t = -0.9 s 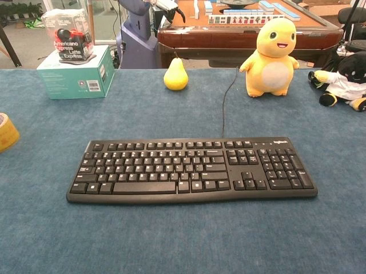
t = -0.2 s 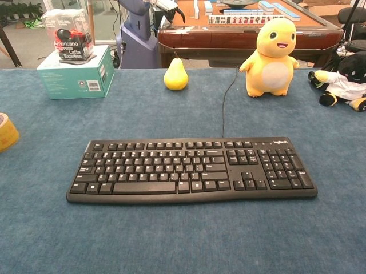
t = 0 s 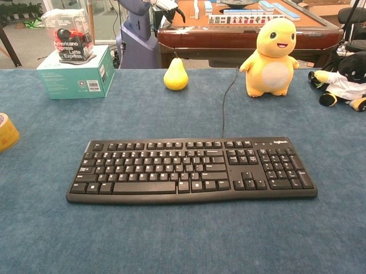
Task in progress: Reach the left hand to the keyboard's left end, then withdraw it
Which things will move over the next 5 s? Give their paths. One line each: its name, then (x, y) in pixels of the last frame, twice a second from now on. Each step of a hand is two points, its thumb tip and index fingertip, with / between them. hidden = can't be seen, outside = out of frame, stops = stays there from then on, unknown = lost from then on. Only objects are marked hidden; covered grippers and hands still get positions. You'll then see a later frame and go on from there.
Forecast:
left robot hand: outside (0, 147)/(26, 128) (23, 167)/(65, 142) (36, 180)/(75, 155) (39, 190)/(74, 166) (40, 191)/(75, 169) (45, 191)/(79, 169) (54, 189)/(87, 168) (52, 192)/(85, 171) (53, 183)/(86, 162) (35, 165)/(67, 145)

